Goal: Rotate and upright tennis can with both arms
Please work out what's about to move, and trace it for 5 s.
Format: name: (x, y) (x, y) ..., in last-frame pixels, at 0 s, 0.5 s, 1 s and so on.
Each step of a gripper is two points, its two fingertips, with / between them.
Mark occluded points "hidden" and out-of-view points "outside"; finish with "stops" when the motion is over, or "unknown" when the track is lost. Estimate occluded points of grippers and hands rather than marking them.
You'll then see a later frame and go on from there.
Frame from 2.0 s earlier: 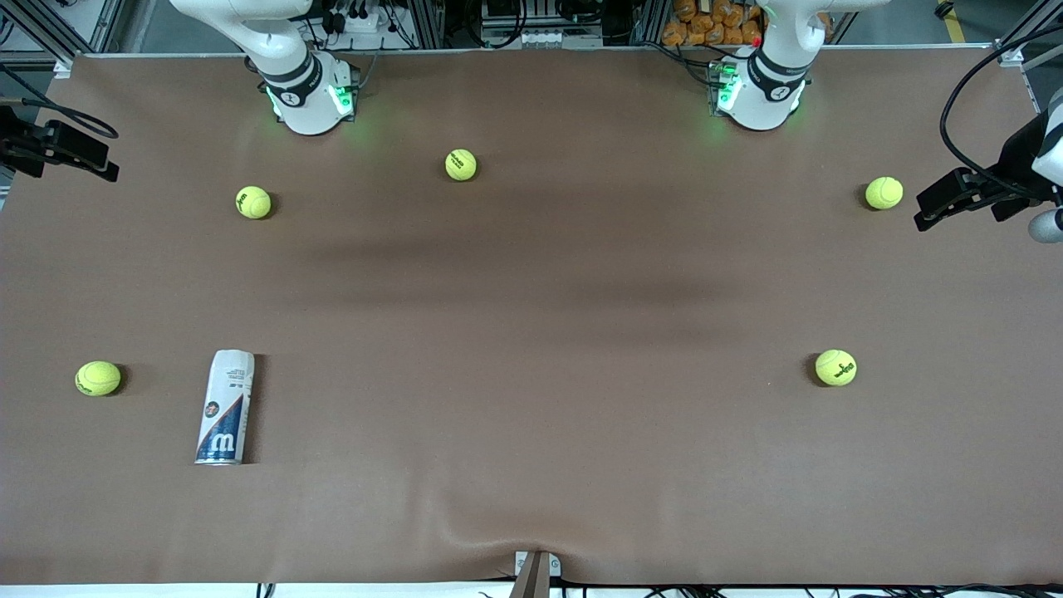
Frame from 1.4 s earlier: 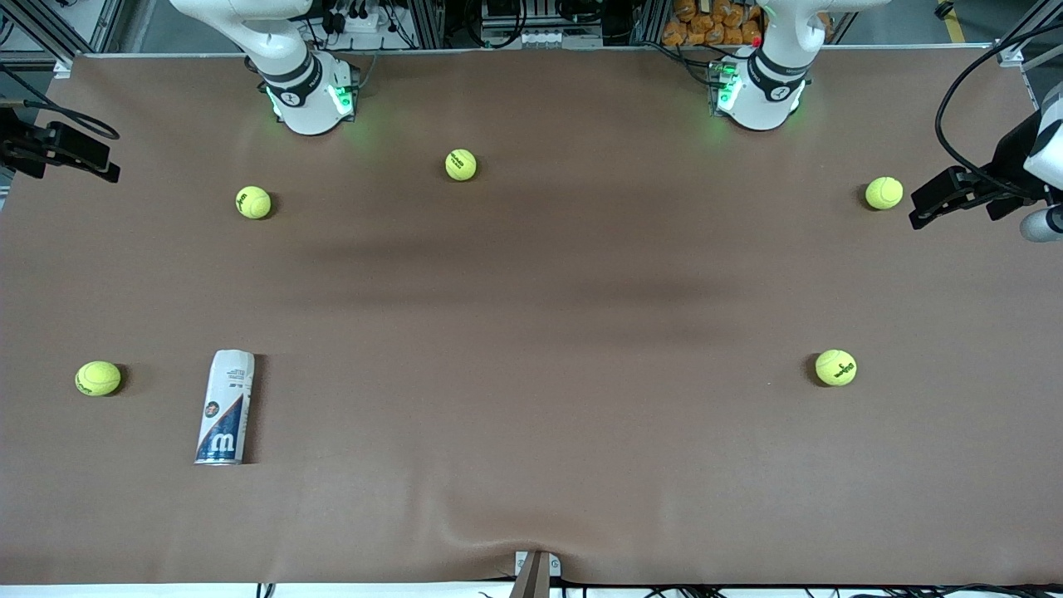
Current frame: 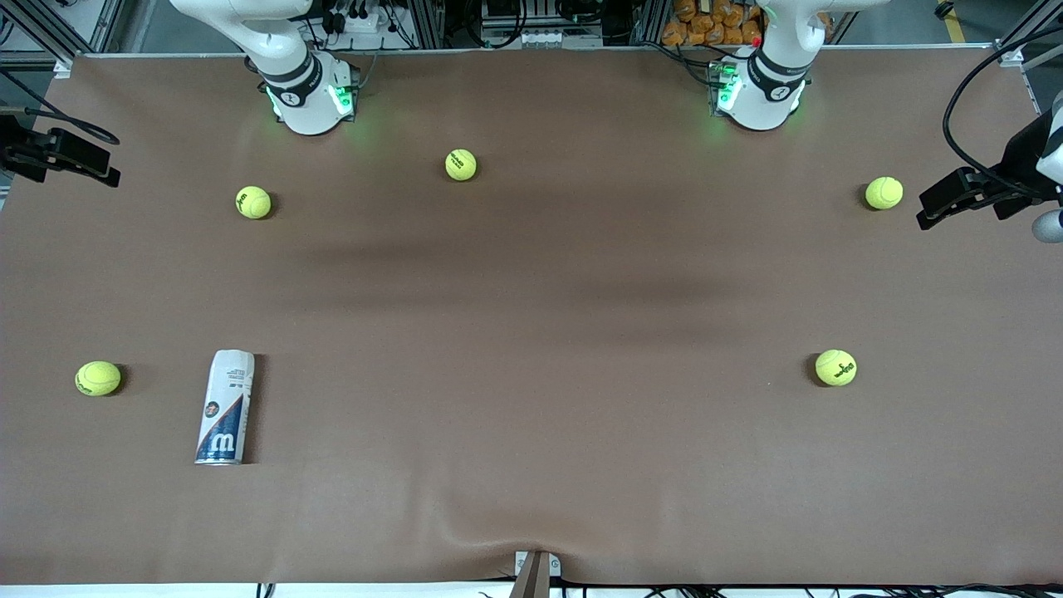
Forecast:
white and blue tennis can: (226, 407) (226, 407) (226, 407) (226, 407) (226, 407) (226, 407) (226, 407) (225, 407) (224, 407) (228, 408) (289, 410)
robot's right gripper: (47, 175)/(115, 179) (49, 177)/(117, 181) (75, 223)/(138, 228) (125, 320)/(179, 323) (171, 370)/(218, 370) (193, 384)/(237, 385) (207, 383)/(249, 384) (206, 389)/(248, 390) (205, 395)/(247, 396) (217, 397)/(247, 398) (258, 412)/(286, 402)

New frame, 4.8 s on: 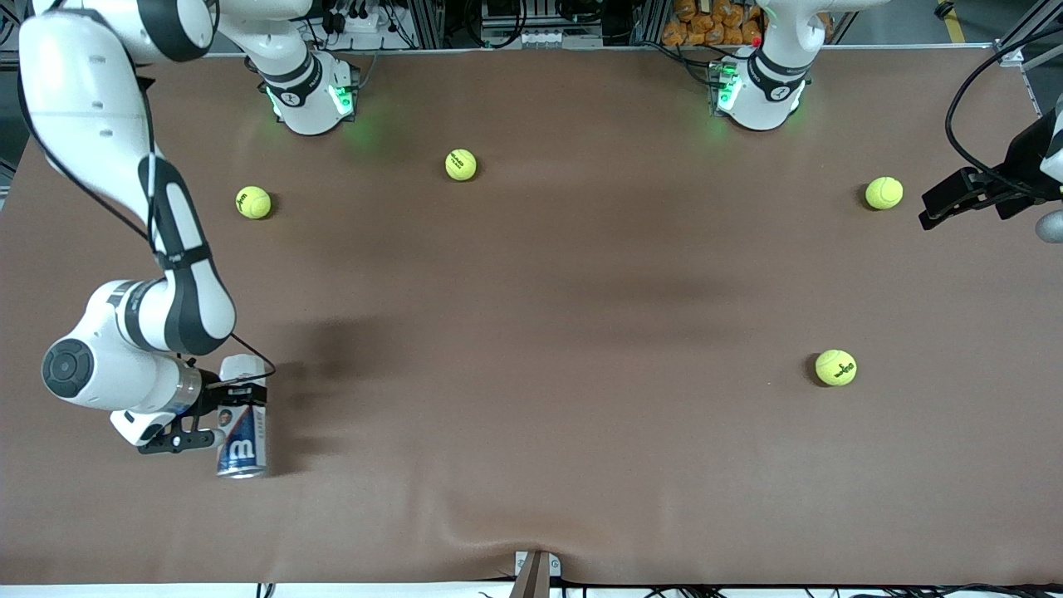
white and blue tennis can: (242, 415) (350, 404) (484, 353) (548, 321) (554, 327) (550, 339) (550, 329) (549, 313) (548, 304) stops
robot's left gripper: (926, 224)/(996, 213) (926, 224)/(996, 213) (926, 224)/(997, 213) (927, 224)/(996, 213) (924, 224)/(993, 214) (931, 224)/(999, 213) (926, 228)/(992, 217) (895, 249)/(958, 239) (864, 260)/(925, 253) (874, 266)/(933, 257) (841, 270)/(890, 264)
robot's right gripper: (234, 405)/(261, 402) (319, 408)/(344, 387) (474, 369)/(483, 341) (540, 339)/(541, 314) (540, 343)/(541, 317) (537, 356)/(541, 317) (510, 351)/(531, 309) (341, 415)/(390, 381) (179, 410)/(249, 385) (47, 328)/(123, 318) (13, 238)/(85, 237)

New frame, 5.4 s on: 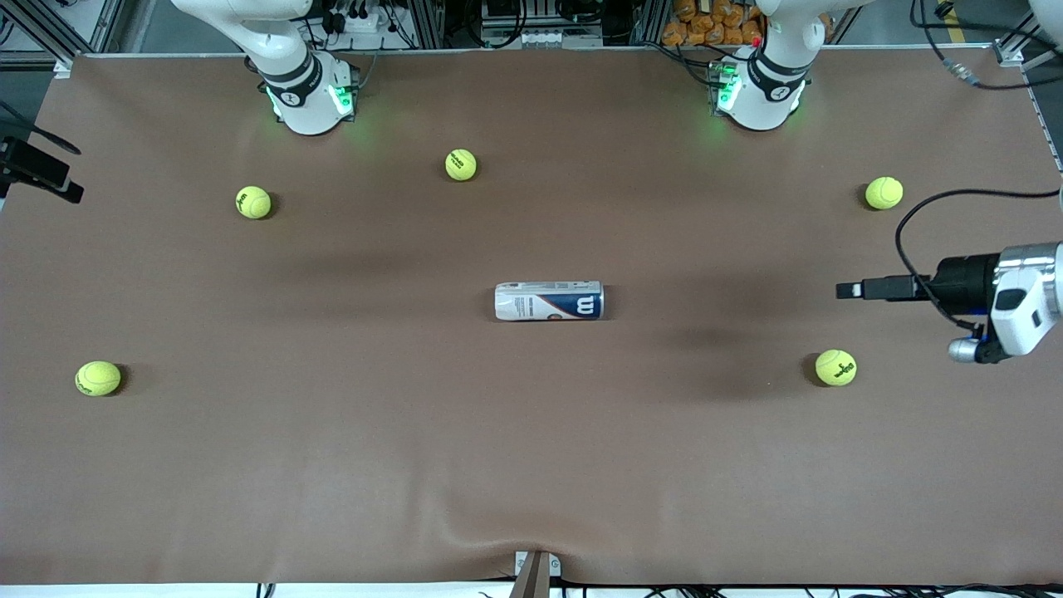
white and blue tennis can: (548, 301) (548, 301) (548, 301) (548, 301) (548, 301) (548, 301) (548, 301) (548, 301) (552, 308) (558, 313) (571, 309)
robot's left gripper: (838, 292)/(867, 291) (793, 302)/(804, 299) (732, 296)/(743, 298) (678, 301)/(688, 306) (632, 305)/(641, 310) (609, 307)/(618, 311) (593, 301)/(604, 305) (584, 301)/(592, 303) (584, 308)/(585, 308) (594, 318)/(596, 318) (578, 313)/(580, 312)
robot's right gripper: (9, 193)/(78, 197) (15, 180)/(83, 186) (20, 186)/(88, 191) (20, 186)/(89, 191) (20, 187)/(89, 191) (30, 189)/(99, 193) (30, 190)/(99, 193) (29, 191)/(98, 194) (39, 198)/(107, 200) stops

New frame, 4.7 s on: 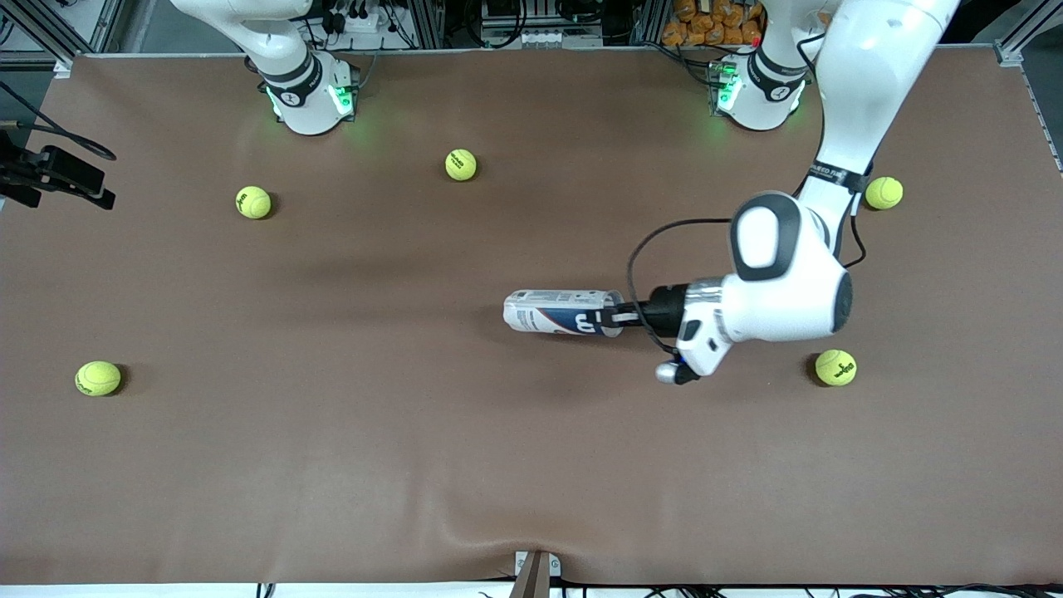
white and blue tennis can: (561, 312) (577, 306) (565, 299) (554, 292) (549, 288) stops
robot's left gripper: (587, 317)/(589, 316) (578, 305)/(580, 304) (552, 285)/(554, 284) (540, 280)/(542, 279) (535, 278)/(538, 277) (530, 278)/(533, 277) (523, 282)/(537, 277) (513, 286)/(542, 274) (506, 288)/(555, 268) (537, 296)/(586, 271) (606, 312)/(657, 284)

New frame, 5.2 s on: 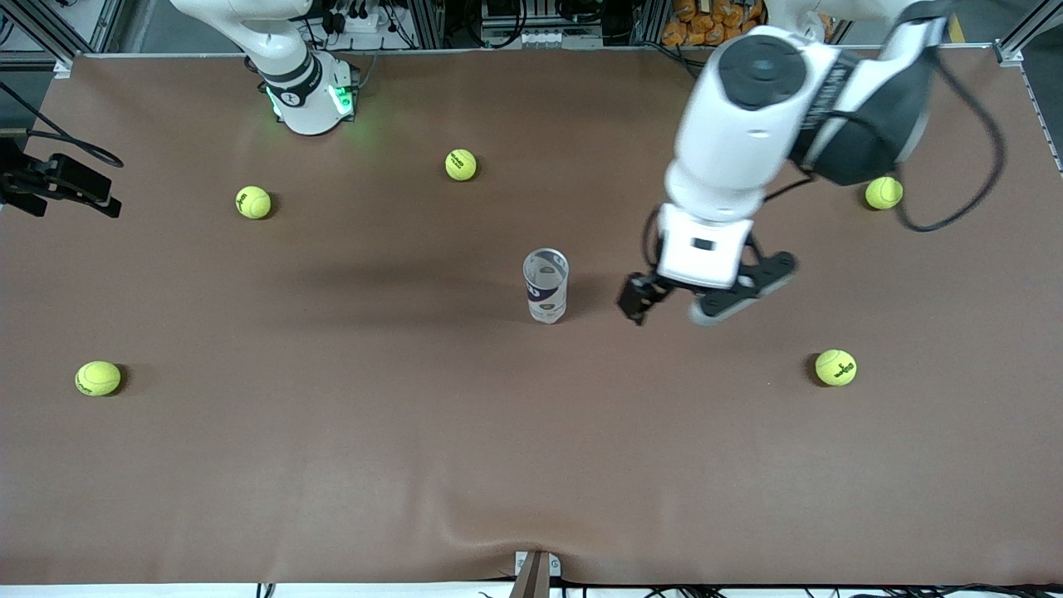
robot's left gripper: (638, 319)/(690, 291) (722, 316)/(779, 289) (821, 323)/(885, 303) (857, 319)/(923, 301) (885, 310)/(954, 295) (917, 310)/(984, 295) (963, 294)/(1035, 281) (949, 260)/(1016, 248) (947, 251)/(1013, 239) (952, 251)/(1023, 241) (953, 250)/(1026, 240)

